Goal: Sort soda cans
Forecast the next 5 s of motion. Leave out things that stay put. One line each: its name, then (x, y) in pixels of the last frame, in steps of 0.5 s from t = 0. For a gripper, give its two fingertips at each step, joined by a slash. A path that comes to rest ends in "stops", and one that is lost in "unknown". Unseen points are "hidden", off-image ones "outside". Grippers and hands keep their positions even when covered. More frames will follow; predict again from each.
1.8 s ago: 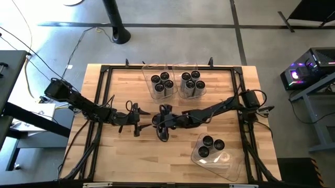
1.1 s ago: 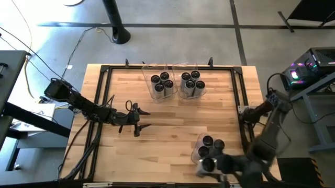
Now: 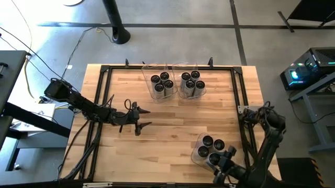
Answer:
robot's left gripper: (150, 113)/(152, 122) (150, 112)/(152, 122) (150, 112)/(152, 122) (151, 113)/(152, 122) (154, 115)/(155, 125) (158, 122)/(157, 131) (155, 110)/(156, 115) (146, 104)/(146, 104) (142, 82)/(142, 82) (145, 81)/(145, 81) (151, 72)/(151, 72)
robot's right gripper: (207, 161)/(212, 152) (205, 162)/(210, 153) (206, 157)/(212, 150) (205, 158)/(212, 149) (206, 158)/(214, 148) (206, 172)/(211, 158) (183, 150)/(190, 137) (176, 105)/(181, 93) (204, 57)/(205, 56) (209, 65)/(209, 65) (207, 70)/(207, 70)

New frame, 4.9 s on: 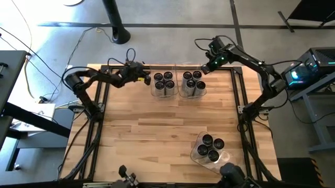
clear plastic bin: (163, 80) (163, 80) (163, 80) (162, 80) (158, 80) (155, 80) stops
clear plastic bin: (190, 81) (190, 81) (190, 81) (189, 81) (184, 80) (182, 80) stops
silver soda can: (159, 81) (159, 81) (159, 81) (157, 81) (153, 81) (151, 81) stops
silver soda can: (168, 80) (168, 80) (168, 80) (167, 80) (163, 79) (160, 79) stops
silver soda can: (160, 89) (160, 89) (160, 89) (159, 89) (155, 89) (151, 89) stops
silver soda can: (170, 88) (170, 88) (170, 88) (168, 88) (164, 88) (161, 88) stops
silver soda can: (187, 80) (187, 80) (187, 80) (185, 79) (181, 78) (178, 78) stops
silver soda can: (196, 79) (196, 79) (196, 79) (195, 78) (190, 78) (187, 78) stops
silver soda can: (189, 88) (189, 88) (189, 88) (188, 87) (182, 87) (179, 87) stops
silver soda can: (199, 89) (199, 89) (199, 89) (198, 88) (194, 86) (189, 87) stops
robot's left gripper: (150, 72)/(150, 72) (144, 75)/(144, 75) (138, 83)/(138, 83) (141, 86)/(141, 86) (141, 87)/(141, 87) (141, 87)/(141, 87) (137, 89)/(137, 89) (140, 98)/(140, 98) (141, 120)/(141, 120) (150, 133)/(150, 133) (151, 135)/(151, 135)
robot's right gripper: (206, 70)/(206, 70) (211, 72)/(211, 72) (214, 85)/(214, 85) (203, 87)/(203, 87) (197, 86)/(197, 86) (194, 86)/(194, 86) (200, 80)/(200, 80) (199, 105)/(199, 105) (199, 176)/(199, 176) outside (226, 183)/(226, 183)

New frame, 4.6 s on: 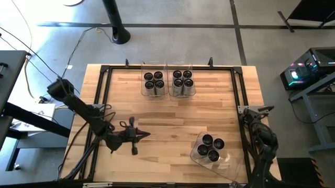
silver soda can: (211, 157) (211, 157) (213, 151) (208, 137) (201, 129) (201, 127) (200, 124) (200, 120) stops
silver soda can: (205, 142) (205, 142) (204, 138) (196, 127) (190, 120) (189, 120) stops
silver soda can: (216, 145) (216, 145) (215, 139) (206, 125) (200, 118) (198, 116) (196, 114) stops
silver soda can: (200, 151) (200, 151) (202, 148) (197, 138) (191, 130) (191, 129) (191, 128) stops
clear plastic bin: (217, 157) (217, 157) (217, 149) (212, 135) (205, 126) (204, 124) (202, 120) (200, 115) stops
robot's left gripper: (150, 134)/(150, 134) (151, 135)/(151, 135) (150, 138)/(150, 138) (150, 138)/(150, 138) (150, 138)/(150, 138) (150, 138)/(150, 138) (150, 138)/(150, 138) (151, 139)/(151, 139) (164, 127)/(164, 127) (176, 118)/(176, 118) (185, 133)/(185, 133)
robot's right gripper: outside (225, 180)/(225, 180) (223, 167)/(223, 167) (217, 149)/(217, 149) (209, 144)/(209, 144) (223, 147)/(223, 147) (221, 133)/(221, 133) (221, 121)/(221, 121) (203, 157)/(203, 157) (193, 168)/(193, 168) (193, 152)/(193, 152)

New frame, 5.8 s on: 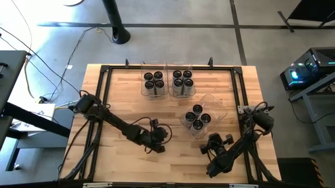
silver soda can: (204, 121) (204, 121) (208, 124) (211, 118) (214, 109) (214, 101) (214, 97) (214, 95) (214, 93) (214, 89) (214, 87)
silver soda can: (189, 120) (189, 120) (193, 125) (198, 122) (202, 117) (203, 109) (203, 104) (202, 101) (202, 99) (202, 95) (202, 94)
silver soda can: (196, 112) (196, 112) (199, 116) (201, 113) (203, 107) (203, 100) (203, 95) (203, 92) (203, 90) (203, 87) (203, 86)
silver soda can: (196, 127) (196, 127) (202, 131) (208, 126) (213, 118) (214, 110) (213, 106) (213, 103) (212, 101) (212, 97) (212, 96)
clear plastic bin: (204, 116) (204, 116) (207, 118) (208, 114) (209, 108) (209, 100) (209, 95) (209, 92) (209, 90) (209, 86) (209, 85)
robot's left gripper: (168, 133)/(168, 133) (176, 120)/(176, 120) (184, 124)/(184, 124) (189, 134)/(189, 134) (172, 129)/(172, 129) (153, 127)/(153, 127) (148, 130)/(148, 130) (148, 130)/(148, 130) (148, 130)/(148, 130) (146, 128)/(146, 128) (141, 115)/(141, 115)
robot's right gripper: (211, 135)/(211, 135) (199, 153)/(199, 153) (193, 145)/(193, 145) (210, 137)/(210, 137) (209, 128)/(209, 128) (211, 118)/(211, 118) (208, 113)/(208, 113) (219, 119)/(219, 119) (222, 110)/(222, 110) (220, 103)/(220, 103) (223, 103)/(223, 103)

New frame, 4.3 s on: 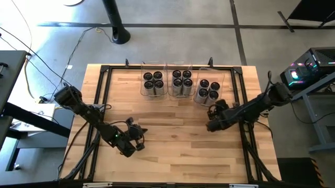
silver soda can: (214, 90) (214, 87) (214, 87) (214, 87) (214, 87) (211, 83) (210, 83) (209, 82) (207, 82) stops
silver soda can: (211, 98) (212, 96) (212, 96) (212, 96) (212, 96) (212, 91) stops
clear plastic bin: (209, 87) (209, 85) (209, 85) (209, 85) (209, 85) (206, 83) (206, 83) (205, 83) stops
robot's left gripper: (148, 130)/(148, 130) (143, 122)/(143, 122) (136, 109)/(136, 109) (141, 103)/(141, 103) (146, 97)/(146, 97) (142, 96)/(142, 96) (136, 96)/(136, 96) (130, 99)/(130, 99) (131, 99)/(131, 99) (132, 100)/(132, 100) (130, 95)/(130, 95)
robot's right gripper: (220, 105)/(220, 105) (224, 104)/(224, 104) (224, 84)/(224, 84) (228, 67)/(228, 67) (224, 76)/(224, 76) (215, 69)/(215, 69) (223, 75)/(223, 75) (215, 81)/(215, 81) (218, 79)/(218, 79) (225, 87)/(225, 87) (224, 96)/(224, 96)

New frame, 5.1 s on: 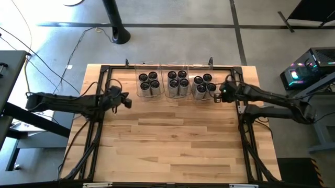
silver soda can: (144, 81) (144, 79) (144, 77) stops
robot's left gripper: (128, 93)/(128, 93) (130, 82)/(130, 82) (139, 74)/(139, 74) (135, 71)/(135, 71) (130, 73)/(130, 73) (132, 87)/(132, 87) (133, 91)/(133, 91) (129, 81)/(129, 81) (139, 60)/(141, 62) (142, 69)/(144, 75) (151, 67)/(151, 76)
robot's right gripper: (221, 97)/(221, 97) (217, 93)/(217, 93) (215, 94)/(215, 94) (215, 91)/(215, 91) (217, 89)/(217, 89) (211, 101)/(211, 101) (206, 103)/(206, 103) (204, 100)/(204, 100) (201, 97)/(201, 97) (207, 103)/(212, 99) (203, 103)/(210, 98)

